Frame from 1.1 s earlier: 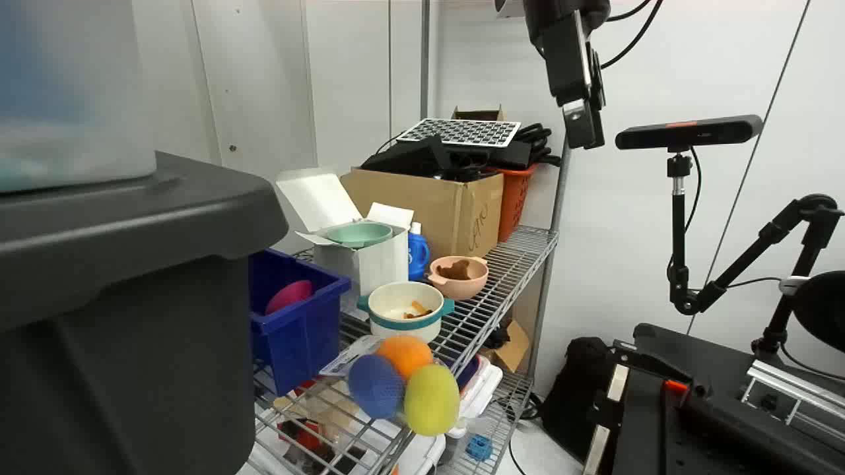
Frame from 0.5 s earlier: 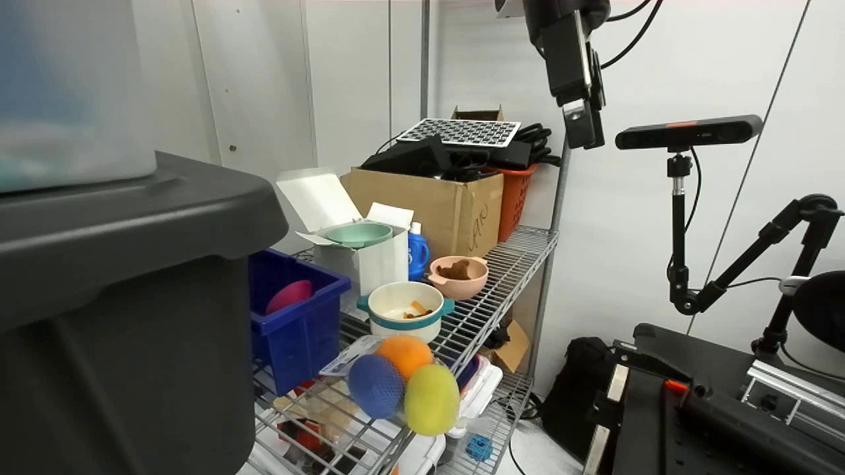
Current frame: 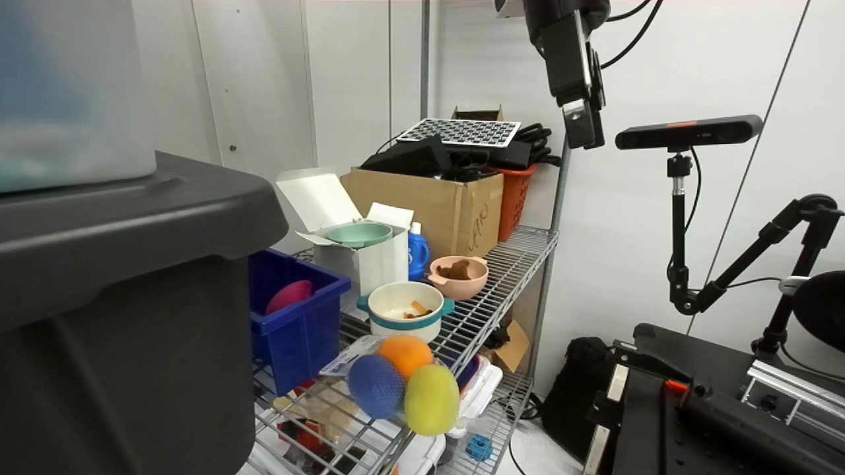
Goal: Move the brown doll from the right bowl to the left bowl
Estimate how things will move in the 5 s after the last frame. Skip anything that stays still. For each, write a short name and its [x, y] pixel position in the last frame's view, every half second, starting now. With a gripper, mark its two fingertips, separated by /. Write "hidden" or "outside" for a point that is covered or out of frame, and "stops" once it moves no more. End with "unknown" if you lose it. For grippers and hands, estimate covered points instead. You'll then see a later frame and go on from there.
gripper: [596, 147]/[583, 147] [547, 162]/[522, 170] [465, 209]/[430, 228] [448, 236]/[414, 257] [448, 245]/[416, 265] [451, 239]/[420, 257] [469, 243]/[439, 261] [482, 255]/[454, 273] [478, 266]/[449, 285] [469, 272]/[455, 281] [460, 272]/[458, 273]

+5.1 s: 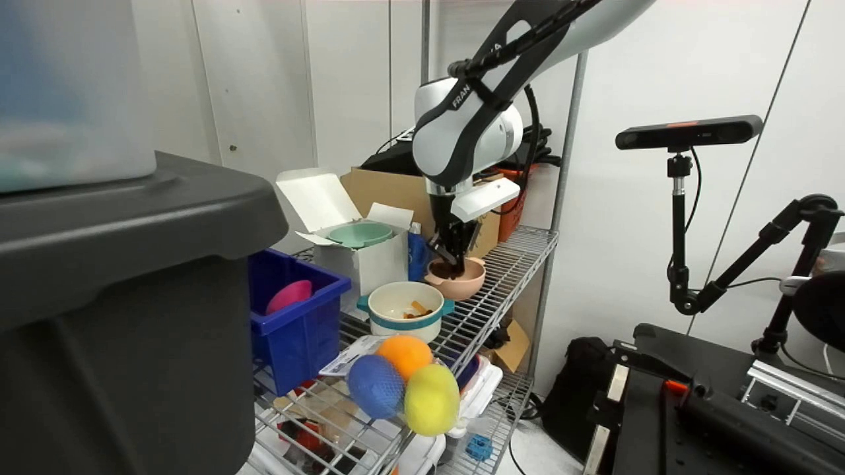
brown doll: [448, 270] [441, 246] [432, 248] [419, 263] [417, 273] [423, 295] [419, 300] [414, 301] stops
gripper: [459, 270]/[458, 271] [453, 245]/[451, 246] [457, 235]/[455, 236] [439, 259]/[438, 260] [436, 272]/[434, 274] [442, 274]/[436, 279] [451, 262]/[427, 280] [463, 253]/[433, 280] [499, 236]/[474, 267] [537, 195]/[514, 223] [572, 184]/[556, 214]

